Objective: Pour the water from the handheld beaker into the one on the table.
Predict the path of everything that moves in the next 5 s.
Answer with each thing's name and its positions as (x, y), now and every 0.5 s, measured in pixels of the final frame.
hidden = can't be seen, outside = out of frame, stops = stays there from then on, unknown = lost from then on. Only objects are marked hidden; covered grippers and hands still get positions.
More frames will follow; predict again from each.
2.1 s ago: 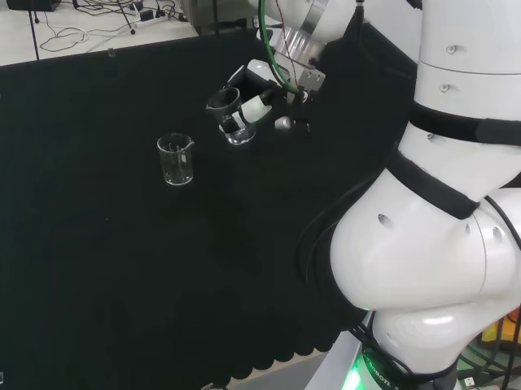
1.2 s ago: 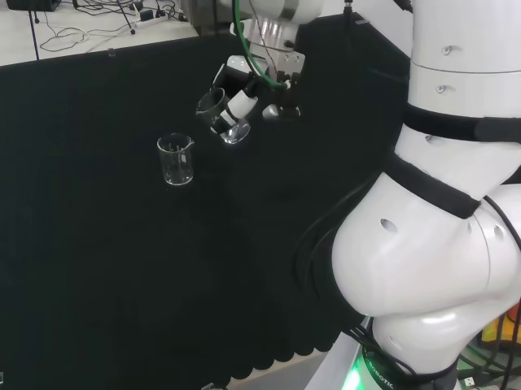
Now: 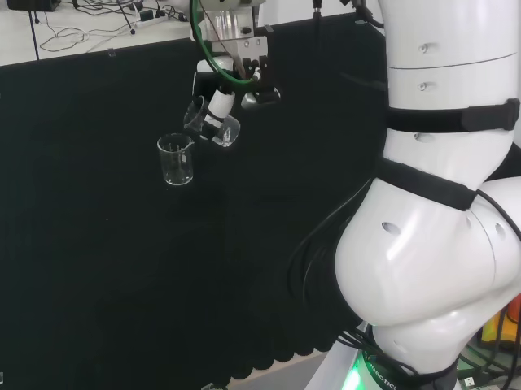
clear glass beaker: (212, 122) (210, 122) (208, 122) (206, 122) (204, 122) (203, 122) (202, 119) (201, 116) stops

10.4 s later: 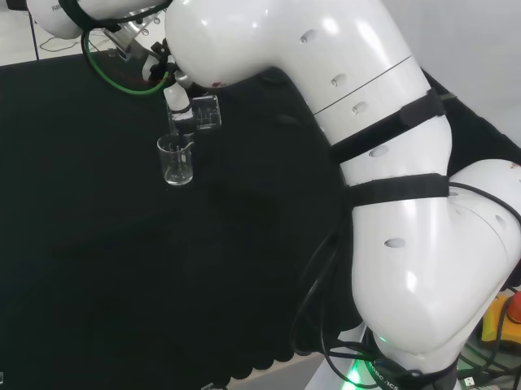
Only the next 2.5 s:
clear glass beaker: (194, 114) (194, 113) (195, 113) (196, 111) (202, 107) (208, 105)
robot's hand: (185, 122) (184, 121) (184, 121) (185, 119) (190, 112) (196, 111)

